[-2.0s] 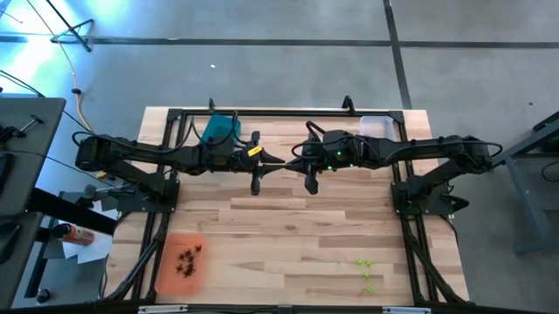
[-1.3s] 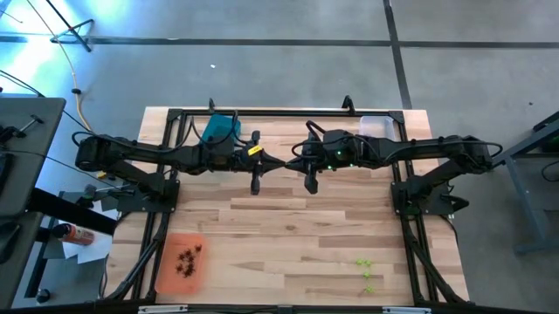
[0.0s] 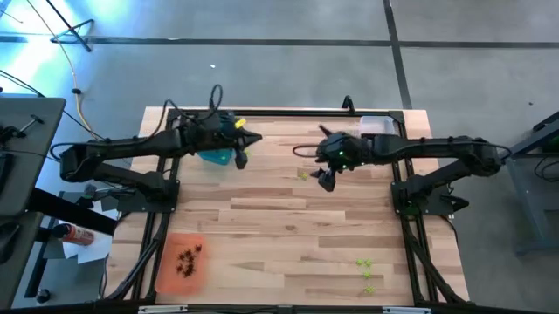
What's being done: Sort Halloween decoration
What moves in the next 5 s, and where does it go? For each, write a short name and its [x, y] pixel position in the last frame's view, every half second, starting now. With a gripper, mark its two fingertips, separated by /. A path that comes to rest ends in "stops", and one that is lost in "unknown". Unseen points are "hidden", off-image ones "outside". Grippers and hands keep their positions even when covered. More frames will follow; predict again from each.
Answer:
green toy spider: [302, 176] hidden hidden hidden hidden [286, 161] [280, 148] [277, 145] [277, 145] [277, 144] hidden
robot's left gripper: [262, 137]/[262, 137] [268, 151]/[268, 151] [267, 154]/[267, 154] [267, 154]/[267, 154] [258, 151]/[258, 151] [260, 147]/[260, 149] [270, 142]/[273, 154] [271, 140]/[274, 152] [277, 145]/[278, 155] [277, 145]/[277, 147] [272, 138]/[272, 138]
robot's right gripper: [311, 175]/[316, 162] [306, 184]/[308, 175] [305, 178]/[307, 170] [303, 181]/[307, 174] [304, 171]/[304, 170] [289, 161]/[289, 161] [283, 145]/[283, 145] [280, 145]/[280, 145] [279, 146]/[279, 146] [280, 146]/[280, 146] [284, 143]/[286, 138]

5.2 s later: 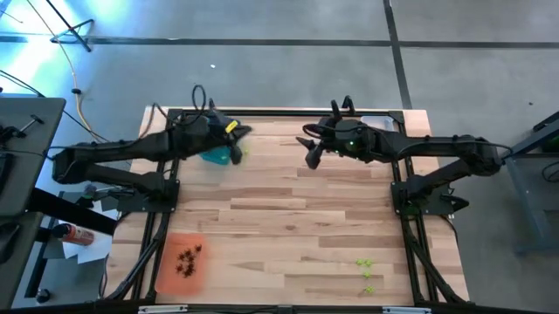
robot's left gripper: [253, 128]/[253, 128] [220, 128]/[220, 128] [216, 139]/[217, 140] [213, 129]/[219, 131] [228, 125]/[232, 129] [245, 149]/[249, 155] [243, 158]/[244, 162] [237, 161]/[237, 161] [243, 168]/[243, 168] [268, 187]/[268, 187] [264, 182]/[264, 182]
robot's right gripper: [297, 138]/[303, 128] [299, 143]/[309, 133] [298, 144]/[308, 134] [300, 149]/[308, 138] [303, 191]/[306, 179] [302, 173]/[307, 161] [302, 164]/[308, 153] [302, 161]/[309, 150] [302, 161]/[309, 149] stops

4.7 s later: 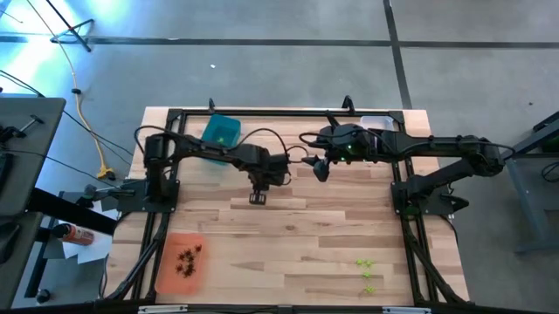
green toy spider: hidden [266, 189] [265, 189] [266, 190] [268, 190] hidden [224, 138] [215, 146] hidden [212, 152] [212, 152]
robot's left gripper: [265, 187]/[265, 187] [265, 184]/[265, 185] [268, 183]/[265, 192] [267, 187]/[264, 196] [266, 190]/[266, 190] [262, 156]/[262, 156] [221, 141]/[221, 141] [213, 151]/[213, 151] [212, 146]/[214, 147] [210, 139]/[217, 144] [237, 110]/[241, 116]
robot's right gripper: [302, 159]/[309, 146] [304, 159]/[310, 146] [305, 157]/[312, 145] [304, 155]/[312, 143] [304, 155]/[312, 143] [305, 155]/[312, 143] [305, 153]/[313, 141] [307, 146]/[315, 134] [307, 145]/[316, 133] [308, 142]/[316, 130] [329, 197]/[334, 187]

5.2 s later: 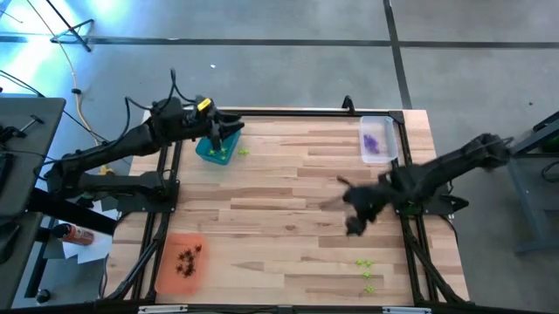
green toy spider: [360, 262] hidden hidden hidden hidden hidden [287, 140] stops
green toy spider: [369, 263] [369, 263] [373, 268] [377, 273] [379, 277] stops
robot's left gripper: [241, 117]/[244, 123] [243, 118]/[246, 125] [243, 117]/[246, 124] [243, 118]/[246, 124] [243, 114]/[246, 121] [261, 133]/[263, 141] [276, 138]/[278, 149] [281, 141]/[282, 151] [280, 137]/[282, 147] [288, 140]/[289, 149] [288, 137]/[290, 144]
robot's right gripper: [347, 233]/[353, 226] [356, 266]/[365, 259] [354, 265]/[361, 256] [361, 259]/[362, 257] [354, 228]/[354, 228] [309, 165]/[309, 165] [288, 134]/[288, 134] stops

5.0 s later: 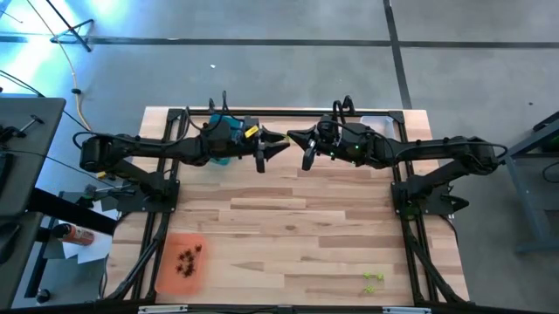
green toy spider: [287, 139] [287, 139] hidden hidden hidden hidden hidden [224, 146] stops
robot's left gripper: [288, 137]/[290, 144] [289, 140]/[289, 141] [248, 132]/[248, 132] [223, 135]/[223, 135] [225, 140]/[225, 140] [224, 143]/[224, 143] [220, 140]/[224, 142] [232, 115]/[237, 118] [241, 114]/[242, 120] [247, 115]/[248, 121] [248, 115]/[249, 121]
robot's right gripper: [288, 133]/[288, 133] [288, 133]/[289, 133] [314, 138]/[323, 128] [311, 141]/[321, 132] [305, 143]/[315, 135] [305, 142]/[315, 135] [305, 142]/[315, 135] [307, 151]/[313, 142] [324, 204]/[329, 196] [366, 272]/[379, 264] [365, 277]/[378, 269]

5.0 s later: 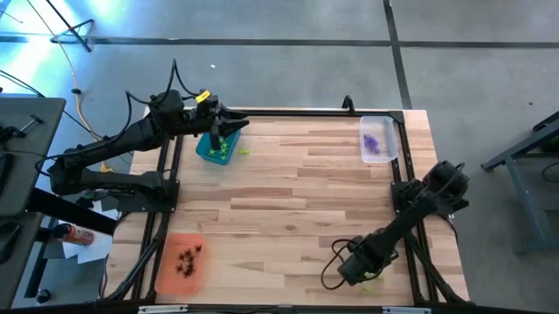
green toy spider: [367, 276] [367, 276] hidden hidden [284, 165] [283, 161] [281, 156] [281, 154] [281, 151] [280, 149] [248, 137]
robot's left gripper: [248, 115]/[249, 121] [248, 115]/[249, 121] [248, 115]/[249, 121] [248, 115]/[249, 121] [265, 138]/[265, 145] [280, 148]/[279, 155] [283, 158]/[281, 165] [288, 157]/[286, 164] [287, 159]/[284, 164] [283, 154]/[283, 155] [249, 138]/[249, 138]
robot's right gripper: [365, 277]/[378, 269] [365, 274]/[374, 268] [368, 267]/[369, 267] [353, 211]/[353, 211] [294, 168]/[294, 168] [285, 151]/[285, 151] [285, 151]/[285, 151] [285, 153]/[285, 153] [285, 153]/[285, 153] [286, 146]/[286, 145] [311, 130]/[317, 119]

